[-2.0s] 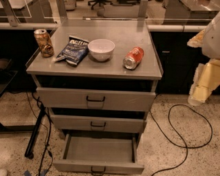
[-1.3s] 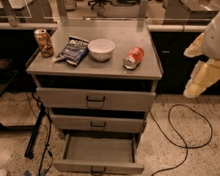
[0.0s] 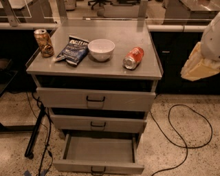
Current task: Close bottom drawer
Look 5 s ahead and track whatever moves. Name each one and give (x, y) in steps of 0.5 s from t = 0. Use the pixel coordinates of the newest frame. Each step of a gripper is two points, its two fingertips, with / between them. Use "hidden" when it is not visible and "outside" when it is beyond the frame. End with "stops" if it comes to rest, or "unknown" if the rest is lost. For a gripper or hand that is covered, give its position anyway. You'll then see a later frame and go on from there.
robot gripper with yellow fingers: (182, 73)/(183, 76) (173, 95)/(175, 98) (168, 108)/(170, 111) (165, 116)/(167, 119) (161, 124)/(162, 127) (155, 133)/(157, 136) (150, 142)/(151, 145) (146, 150)/(147, 153) (142, 159)/(143, 161) (139, 167)/(140, 169) (137, 174)/(138, 175)

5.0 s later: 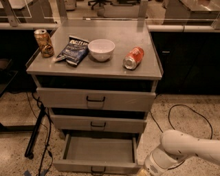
robot gripper with yellow fingers: (137, 174)/(138, 175) (136, 174)/(138, 175) (135, 175)/(136, 175) (131, 175)/(133, 175) (130, 175)/(132, 175) (131, 175)/(132, 175) (131, 175)/(132, 175) (126, 175)/(127, 175) (124, 174)/(125, 175) (123, 173)/(124, 174) (122, 171)/(123, 174)

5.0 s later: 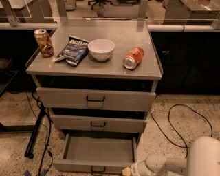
gray drawer with black handle: (99, 153) (99, 151) (100, 147) (100, 145) (100, 145) (100, 141) (100, 137) (101, 136) (101, 135) stops
robot gripper with yellow fingers: (122, 171)/(123, 174) (122, 167)/(123, 169) (122, 162)/(123, 164) (123, 158)/(124, 160) (124, 157)/(124, 160) (125, 152)/(126, 154) (126, 146)/(127, 149) (126, 146)/(126, 149) (126, 144)/(126, 146) (126, 141)/(127, 144) (130, 145)/(130, 147)

